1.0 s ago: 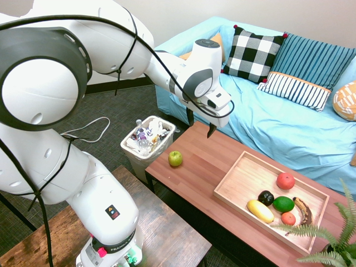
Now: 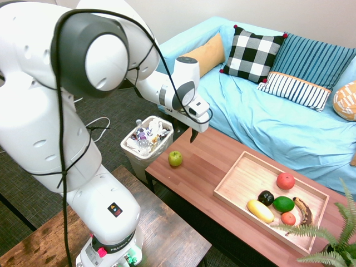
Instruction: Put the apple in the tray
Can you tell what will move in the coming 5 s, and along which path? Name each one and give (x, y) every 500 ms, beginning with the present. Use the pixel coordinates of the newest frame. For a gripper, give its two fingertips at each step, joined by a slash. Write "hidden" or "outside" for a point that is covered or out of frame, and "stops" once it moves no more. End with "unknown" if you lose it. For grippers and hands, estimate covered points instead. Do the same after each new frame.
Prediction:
green apple: (175, 159) (175, 159) (175, 159) (175, 159) (175, 159) (177, 158) (204, 149) (233, 145) (248, 152) (253, 163) (253, 168)
gripper: (192, 140)/(178, 131) (186, 149)/(173, 141) (180, 157)/(168, 149) (180, 163)/(168, 155) (180, 163)/(169, 156) (180, 163)/(170, 156) (204, 147)/(194, 140) (239, 151)/(228, 142) (253, 160)/(242, 151) (259, 171)/(249, 161) (258, 175)/(248, 165)

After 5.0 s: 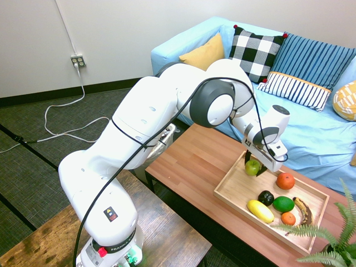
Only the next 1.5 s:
gripper: (258, 175)/(248, 165) (256, 177)/(247, 167) (256, 178)/(245, 166) (265, 172)/(253, 159)

